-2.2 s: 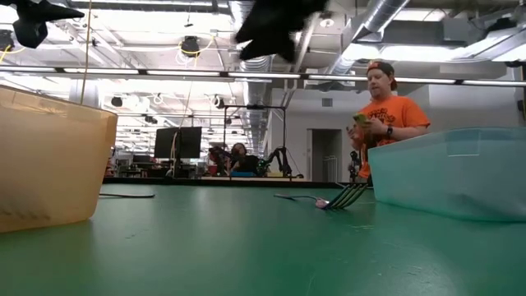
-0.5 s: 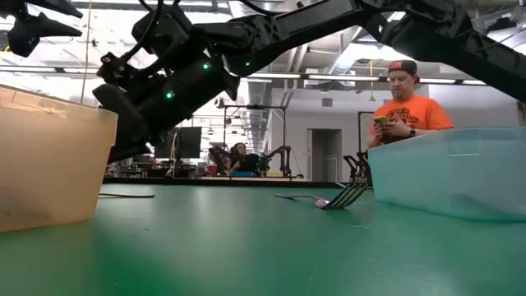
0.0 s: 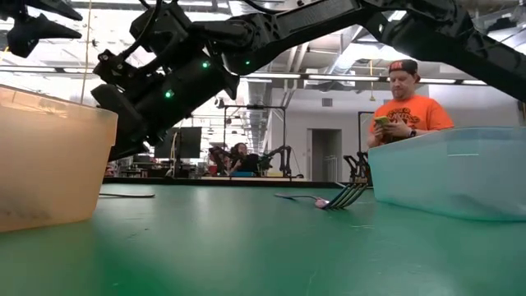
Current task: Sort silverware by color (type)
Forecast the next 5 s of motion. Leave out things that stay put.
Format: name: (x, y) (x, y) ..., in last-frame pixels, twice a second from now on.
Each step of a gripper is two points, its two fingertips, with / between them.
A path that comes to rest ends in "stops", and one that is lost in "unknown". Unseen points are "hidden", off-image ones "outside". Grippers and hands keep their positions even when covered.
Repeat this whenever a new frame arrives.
silver metal utensil: (111, 195) (111, 195) (111, 195) (109, 195) (110, 195) (112, 194) (114, 194) (118, 194) (122, 193) (124, 188) (121, 160)
robot's right gripper: (73, 161)/(86, 162) (76, 163)/(88, 163) (78, 182)/(91, 180) (65, 193)/(80, 191) (84, 201)/(97, 199) (104, 209)/(105, 209) (104, 190)/(104, 190) (87, 149)/(99, 153) (83, 159)/(109, 162) (90, 194)/(114, 193) (122, 205)/(124, 205)

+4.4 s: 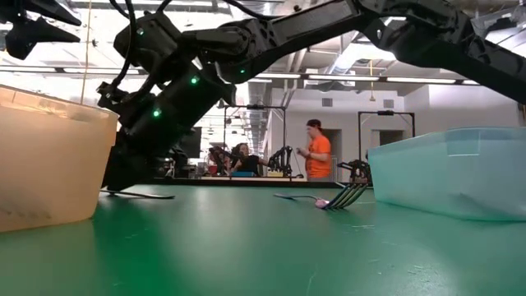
silver metal utensil: (125, 193) (122, 165) (118, 137) (115, 109) (79, 61) hidden hidden hidden hidden hidden hidden
robot's left gripper: (81, 42)/(83, 28) (81, 42)/(83, 28) (81, 42)/(83, 28) (81, 42)/(83, 28) (81, 43)/(84, 29) (80, 48)/(84, 35) (78, 52)/(83, 40) stops
robot's right gripper: (85, 191)/(111, 191) (119, 204)/(125, 204) (127, 182)/(128, 182) (124, 117)/(125, 117) (69, 50)/(71, 51) outside outside outside outside outside outside

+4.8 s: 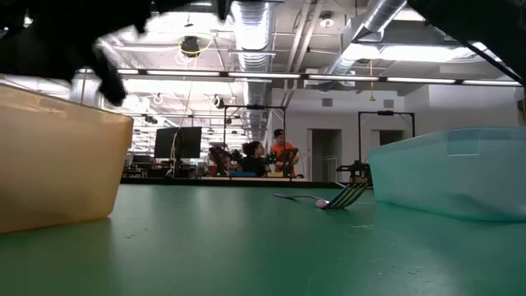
robot's right gripper: outside outside/(113, 1) (233, 2)/(242, 11) (301, 38)/(306, 38) (346, 21)/(350, 21) (369, 68)/(373, 68) (376, 141)/(379, 141) (387, 172)/(392, 171) (408, 189)/(412, 186) (419, 188)/(422, 185) (424, 182)/(424, 182)

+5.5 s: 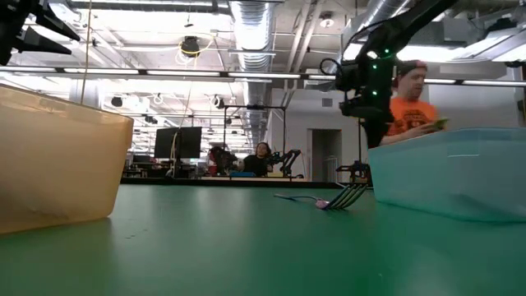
robot's left gripper: (73, 54)/(81, 43) (73, 54)/(81, 42) (73, 54)/(81, 43) (73, 54)/(81, 43) (71, 58)/(79, 47) (68, 62)/(77, 51) stops
robot's right gripper: (374, 154)/(375, 154) (382, 184)/(385, 182) (399, 188)/(400, 187) (355, 167)/(355, 168) (338, 158)/(338, 158) (349, 163)/(349, 163) (340, 146)/(340, 146) (418, 161)/(418, 161) (430, 182)/(430, 182) (399, 183)/(399, 183) (430, 170)/(430, 170)

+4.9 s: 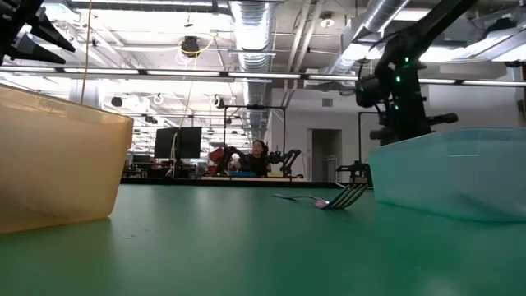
wooden-handled utensil: hidden hidden hidden (367, 188) (367, 188) (367, 188) (361, 184) (330, 163) (304, 138) (297, 98) (363, 100)
robot's right gripper: (423, 163)/(423, 163) (432, 192)/(432, 192) (363, 147)/(363, 148) (374, 170)/(385, 168) (377, 188)/(391, 184) (384, 195)/(399, 192) (389, 195)/(396, 194) (366, 182)/(370, 182) (321, 147)/(324, 148) (326, 113)/(326, 115) (385, 82)/(382, 84)

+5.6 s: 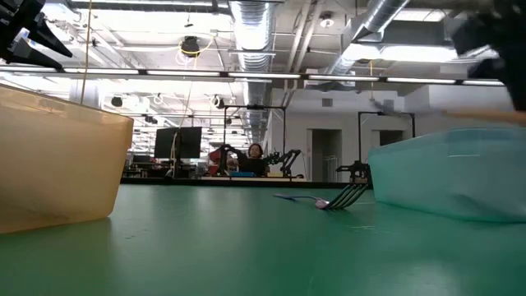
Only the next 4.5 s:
robot's right gripper: outside outside outside outside outside outside (422, 93)/(423, 113) (281, 83)/(296, 102) (270, 134)/(286, 137) (293, 162)/(321, 160)

